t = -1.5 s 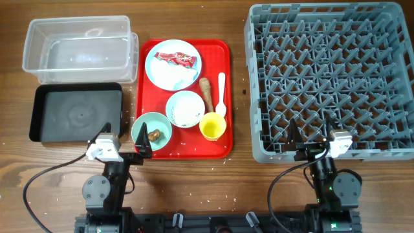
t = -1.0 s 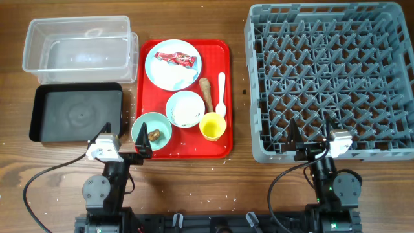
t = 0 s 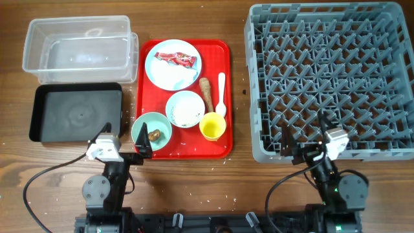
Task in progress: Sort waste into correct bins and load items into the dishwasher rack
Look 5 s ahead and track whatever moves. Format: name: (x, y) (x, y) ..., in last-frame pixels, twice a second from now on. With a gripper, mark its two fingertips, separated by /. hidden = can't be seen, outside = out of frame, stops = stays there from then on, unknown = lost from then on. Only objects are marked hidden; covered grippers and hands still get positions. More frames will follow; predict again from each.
crumpled white napkin: (173, 73) (173, 73) (173, 73) (175, 74) (177, 66) (153, 62) (122, 60) (103, 59) stops
red wrapper: (176, 59) (176, 59) (176, 59) (176, 58) (176, 58) (176, 58) (175, 58) (176, 59) (177, 62) (177, 67) (176, 69)
robot's left gripper: (111, 123)/(144, 123) (109, 87)/(143, 84) (153, 65)/(178, 52) (165, 79)/(183, 65) (174, 72)/(174, 72) (127, 32)/(127, 32) (73, 41)/(97, 28) (149, 44)/(175, 29) (170, 61)/(180, 52) (172, 58)/(172, 58) (167, 67)/(188, 59)
robot's right gripper: (284, 122)/(317, 113) (280, 98)/(314, 84) (275, 89)/(305, 84) (274, 90)/(304, 87) (274, 92)/(303, 89) (275, 87)/(304, 84) (275, 85)/(305, 82) (276, 87)/(306, 84) (275, 94)/(305, 92) stops

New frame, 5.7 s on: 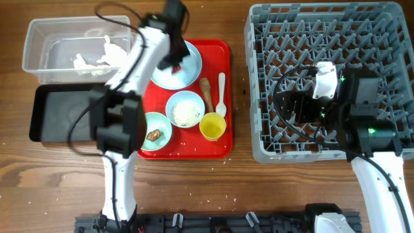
red wrapper: (173, 65) (115, 47) (105, 60) stops
light blue bowl: (185, 109) (185, 109) (185, 109) (185, 109) (185, 106) (183, 95) (139, 92) (70, 97) (63, 93) (59, 91) (147, 88)
white rice: (186, 113) (186, 113) (186, 113) (186, 113) (186, 111) (184, 99) (139, 102) (69, 118) stops
robot's left gripper: (175, 62)/(175, 62) (89, 54)/(113, 38) (152, 55)/(180, 49) (165, 95)/(187, 91) (199, 98)/(211, 97) (209, 103)/(209, 102) (125, 76)/(125, 76) (68, 88)/(68, 88) (44, 77)/(44, 77) (44, 82)/(44, 82) (142, 62)/(142, 62)
robot's right gripper: (275, 97)/(304, 95) (275, 96)/(305, 94) (275, 86)/(303, 89) (274, 87)/(302, 90) (273, 89)/(302, 92) (273, 90)/(301, 94) stops

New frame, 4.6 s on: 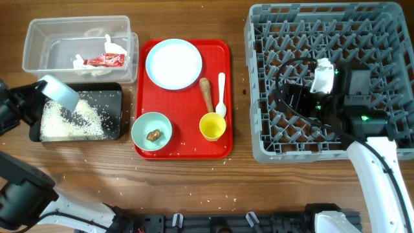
light blue bowl: (59, 93) (169, 87) (177, 93) (184, 99) (189, 103) stops
mint green bowl: (151, 131) (151, 131) (151, 133) (151, 134) (139, 128) (111, 108) (82, 89) (122, 108) (155, 127) (159, 133) (159, 133)
brown food scrap: (154, 135) (154, 135) (152, 136) (151, 137) (139, 135) (113, 127) (86, 119) (82, 123) (79, 126) stops
yellow cup: (212, 126) (212, 126) (212, 127) (213, 127) (213, 127) (213, 127) (213, 127) (213, 127) (213, 127) (213, 128) (217, 105)
robot's left gripper: (46, 82)/(46, 82) (177, 75)/(177, 75) (187, 101)/(210, 102) (162, 137)/(179, 137) (171, 124)/(171, 124) (97, 79)/(97, 79) (77, 77)/(77, 77) (128, 99)/(128, 99) (174, 128)/(179, 128) (186, 111)/(205, 112) (206, 127)/(207, 127)
robot's right gripper: (273, 92)/(301, 96) (273, 92)/(301, 96) (273, 92)/(301, 96) (272, 93)/(300, 97) (272, 92)/(300, 96) (272, 91)/(300, 95) (272, 91)/(300, 95) (272, 88)/(300, 92) (272, 88)/(300, 92) (272, 88)/(300, 91) (268, 88)/(294, 90)

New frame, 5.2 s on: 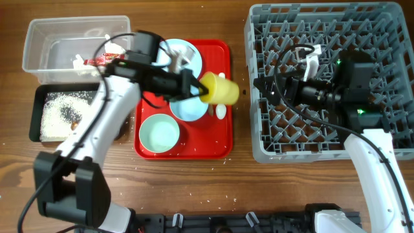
yellow cup: (219, 89) (221, 80) (227, 80) (234, 80) (294, 112) (300, 128) (294, 135) stops
robot's left gripper: (208, 90)/(208, 90) (214, 83)/(214, 83) (219, 87)/(218, 87) (219, 89)/(218, 84) (179, 89)/(198, 84) (164, 88)/(186, 83) (162, 90)/(186, 85) (161, 93)/(184, 88) (126, 88)/(152, 77) stops
robot's right gripper: (254, 82)/(271, 76) (224, 96)/(230, 71) (219, 98)/(224, 77) (231, 92)/(234, 74) (292, 105)/(312, 112) (293, 126)/(314, 134) (287, 86)/(319, 95) (238, 71)/(268, 73) (203, 87)/(219, 88) (204, 100)/(211, 101) (209, 99)/(210, 99)

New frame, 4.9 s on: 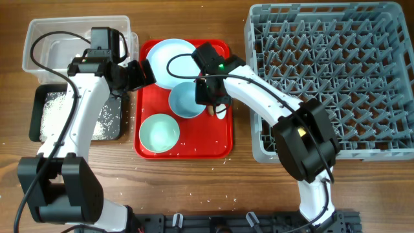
light blue bowl: (188, 100) (206, 88) (253, 55) (301, 23) (305, 21) (286, 40) (281, 45) stops
mint green bowl: (159, 133) (159, 133) (159, 133) (159, 133) (159, 133) (159, 133) (159, 133) (160, 133) (160, 132) (210, 93) (282, 62)
robot's left gripper: (125, 88)/(153, 76) (125, 88)/(153, 76) (125, 88)/(153, 76) (125, 88)/(153, 76) (125, 88)/(153, 76) (125, 88)/(153, 76) (125, 88)/(153, 76) (114, 77)/(144, 67) (73, 58)/(109, 57) stops
robot's right gripper: (206, 101)/(207, 101) (225, 86)/(226, 86) (311, 32)/(311, 32) (317, 0)/(317, 0) (310, 11)/(310, 11) (269, 32)/(285, 9) (227, 57)/(254, 38) (183, 87)/(208, 82) (175, 124)/(185, 122) (187, 127)/(187, 127) (326, 69)/(327, 69)

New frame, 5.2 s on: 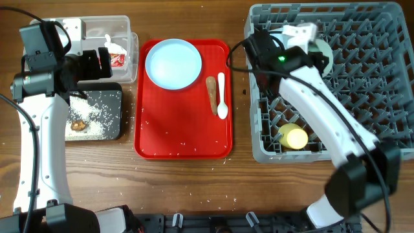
mint green bowl: (316, 58) (310, 66) (304, 71) hidden (285, 85) stops
light blue plate: (173, 64) (173, 64) (173, 64) (173, 64) (173, 64) (172, 73) (208, 76) (291, 56) (339, 46) (336, 50) (347, 56)
robot's right gripper: (326, 60)/(326, 60) (317, 62)/(317, 62) (295, 78)/(301, 73) (257, 73)/(287, 56) (182, 46)/(205, 42) (190, 79)/(200, 80) (200, 92)/(200, 92) (317, 20)/(317, 20) (367, 31)/(367, 31) (360, 38)/(369, 33) (319, 39)/(353, 46)

